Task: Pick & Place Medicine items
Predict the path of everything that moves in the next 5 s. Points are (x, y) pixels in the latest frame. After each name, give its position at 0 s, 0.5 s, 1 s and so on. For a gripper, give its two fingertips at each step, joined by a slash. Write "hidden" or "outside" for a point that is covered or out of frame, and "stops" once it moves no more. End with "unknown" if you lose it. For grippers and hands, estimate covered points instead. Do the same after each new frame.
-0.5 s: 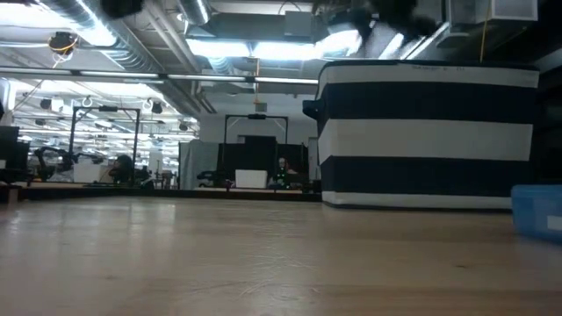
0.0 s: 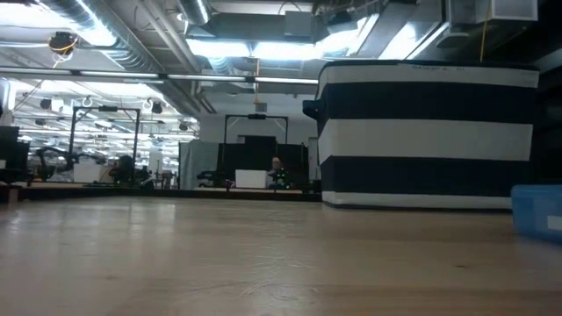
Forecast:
robot's left gripper: outside outside outside outside outside (125, 36)/outside (118, 78)/(84, 56) (110, 123)/(74, 107) (109, 130)/(75, 113) stops
robot's right gripper: outside outside outside outside outside/(447, 30) (471, 34)/(438, 78) (464, 63)/(433, 95) (462, 95)/(430, 115) (474, 127)/(434, 139) (514, 51)/(453, 85) (558, 0)/(475, 44)

